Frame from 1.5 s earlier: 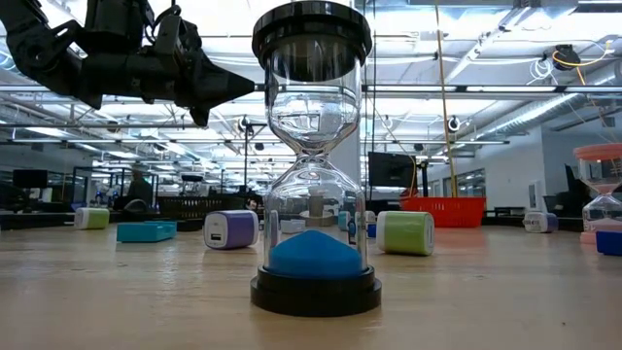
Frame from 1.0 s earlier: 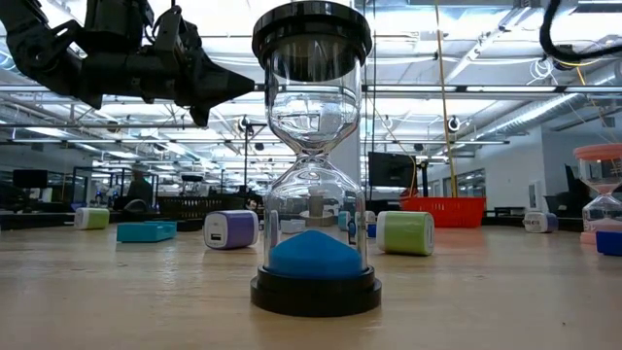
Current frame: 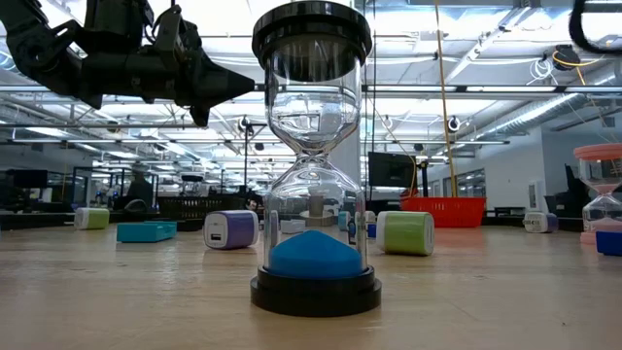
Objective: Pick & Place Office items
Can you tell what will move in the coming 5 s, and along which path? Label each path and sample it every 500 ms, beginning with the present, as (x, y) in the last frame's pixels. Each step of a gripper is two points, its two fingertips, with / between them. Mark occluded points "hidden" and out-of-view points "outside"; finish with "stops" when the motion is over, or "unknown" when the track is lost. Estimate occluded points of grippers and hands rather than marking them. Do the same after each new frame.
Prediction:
robot's left gripper: (255, 84)/(255, 83) (255, 91)/(254, 90) (254, 97)/(254, 96) (260, 117)/(260, 116) (250, 119)/(251, 119) (239, 119)/(240, 119) (235, 99)/(235, 98) (232, 123)/(232, 123) (216, 140)/(216, 138) (176, 172)/(174, 169) (174, 203)/(163, 206)
robot's right gripper: outside outside (395, 50)/(395, 50) (376, 71)/(376, 72) stops

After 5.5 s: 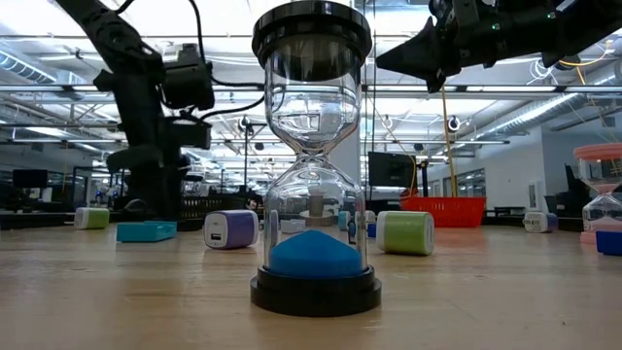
flat black box: (181, 225) (181, 225) (181, 225) (181, 225) (181, 225) (196, 207) (231, 166) (264, 132) (298, 98) (313, 82) (317, 77)
robot's left gripper: (179, 218)/(167, 223) (174, 222)/(166, 225) (174, 219)/(171, 220) (188, 210)/(178, 214) (173, 231)/(163, 236) (182, 205)/(175, 209) (258, 152)/(257, 152) (320, 107)/(320, 97) (326, 91)/(325, 78) (326, 87)/(326, 74) (325, 90)/(326, 73)
robot's right gripper: (377, 75)/(377, 75) (377, 75)/(377, 75) (377, 75)/(377, 75) (377, 75)/(377, 75) (377, 75)/(377, 75) (377, 75)/(377, 75) (376, 60)/(376, 60) (353, 103)/(356, 115) (333, 60)/(334, 89) (313, 64)/(316, 86) (315, 64)/(316, 79)

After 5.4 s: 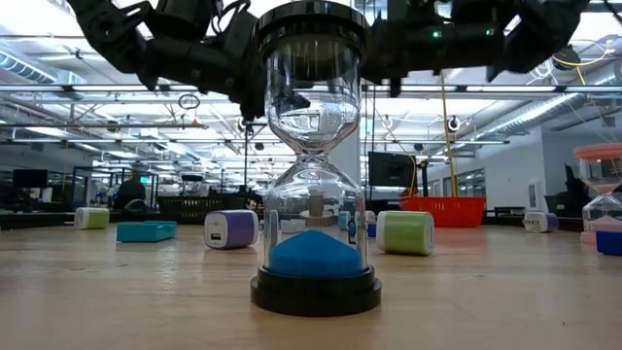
flat black box: (320, 74) (390, 139) (435, 184) (438, 193) hidden hidden hidden hidden hidden hidden hidden
robot's left gripper: (309, 103)/(312, 85) (300, 98)/(300, 91) (301, 93)/(301, 87) (301, 94)/(301, 88) (301, 94)/(301, 89) (295, 116)/(296, 112) (283, 144)/(286, 140) (271, 148)/(275, 144) (291, 111)/(291, 110) (285, 105)/(286, 104) (284, 112)/(284, 111)
robot's right gripper: (334, 65)/(338, 76) (414, 159)/(425, 162) (422, 198)/(434, 200) (427, 220)/(441, 221) (430, 219)/(449, 220) (431, 171)/(434, 171) (393, 127)/(393, 127) (389, 115)/(389, 115) (400, 120)/(400, 120) (457, 161)/(458, 161) (541, 210)/(531, 202)

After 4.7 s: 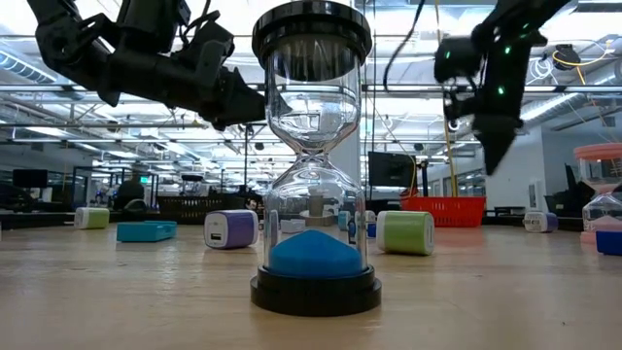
purple and white USB charger with label: (540, 222) (540, 222) (540, 222) (536, 197) (534, 183) hidden hidden hidden hidden hidden hidden
robot's right gripper: (493, 191)/(495, 189) (550, 214)/(530, 205) (558, 235)/(534, 228) (561, 237)/(548, 234) (529, 154)/(529, 154) (605, 75)/(609, 88) outside outside outside outside outside

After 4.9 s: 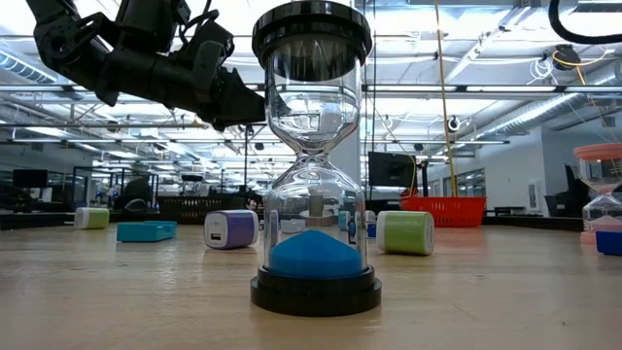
small dark blue box: (389, 230) (389, 230) (389, 230) (389, 230) (389, 230) (390, 230) (391, 230) (393, 218) (403, 165) (411, 166) (419, 192)
robot's left gripper: (283, 113)/(284, 112) (283, 113)/(284, 112) (283, 113)/(284, 112) (284, 111)/(284, 110) (278, 108)/(278, 107) (270, 126)/(270, 125) stops
robot's right gripper: outside outside outside (553, 107)/(553, 108) (383, 139)/(385, 142) (379, 211)/(388, 217) (386, 257)/(392, 254) (392, 255)/(396, 253) (385, 171)/(395, 177) (403, 177)/(415, 180) (411, 202)/(424, 205)

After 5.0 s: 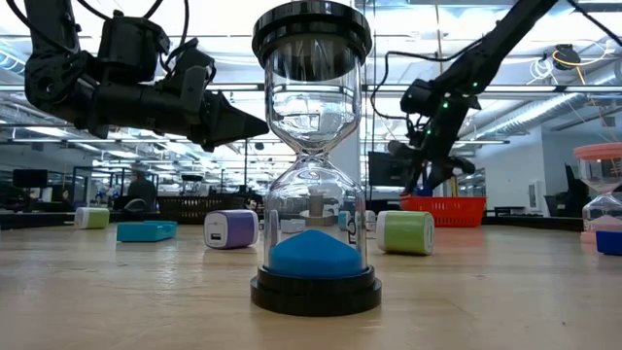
robot's left gripper: (270, 127)/(270, 126) (270, 127)/(270, 126) (270, 127)/(270, 126) (270, 130)/(270, 128) (279, 138)/(280, 137) (299, 146)/(299, 146) (282, 149)/(283, 147) (280, 145)/(281, 143) (233, 179)/(253, 159) (220, 229)/(246, 218) (216, 237)/(226, 236)
robot's right gripper: (411, 202)/(424, 205) (411, 218)/(425, 221) (410, 223)/(427, 226) (413, 184)/(425, 187) (406, 138)/(407, 139) (415, 122)/(415, 122) (416, 109)/(416, 110) stops

